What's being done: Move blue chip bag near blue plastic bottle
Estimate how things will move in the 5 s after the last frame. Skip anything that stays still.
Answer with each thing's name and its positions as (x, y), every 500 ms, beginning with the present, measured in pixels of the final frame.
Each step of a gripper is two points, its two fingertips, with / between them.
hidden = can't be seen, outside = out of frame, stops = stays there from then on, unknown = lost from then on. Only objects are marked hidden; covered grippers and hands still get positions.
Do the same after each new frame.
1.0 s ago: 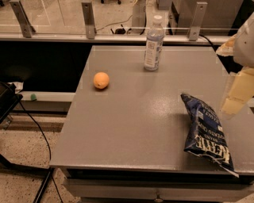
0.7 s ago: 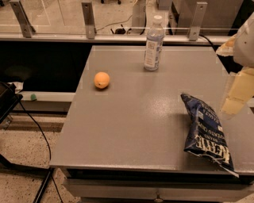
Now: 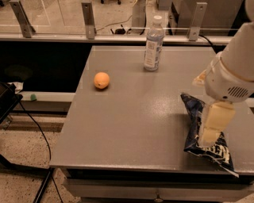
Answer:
blue chip bag: (207, 132) (207, 132) (207, 132) (207, 131) (206, 127) (204, 103) (199, 91) (195, 84) (188, 71) (182, 65) (179, 61)
robot gripper with yellow fingers: (193, 83)/(204, 145) (186, 91)/(202, 150) (184, 101)/(200, 147) (185, 109)/(198, 140) (187, 110)/(197, 131) (190, 92)/(193, 100) (190, 79)/(191, 85) (187, 73)/(188, 78) (180, 59)/(181, 65) (175, 53)/(175, 57) (172, 49)/(172, 54)

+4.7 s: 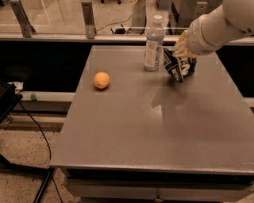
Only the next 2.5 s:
blue chip bag: (180, 63) (178, 61) (176, 63) (177, 69) stops
robot gripper with yellow fingers: (173, 50)/(173, 55) (172, 48)/(172, 53) (171, 45)/(170, 56) (179, 23)/(178, 70) (204, 14)/(198, 71) (226, 12)/(216, 69)

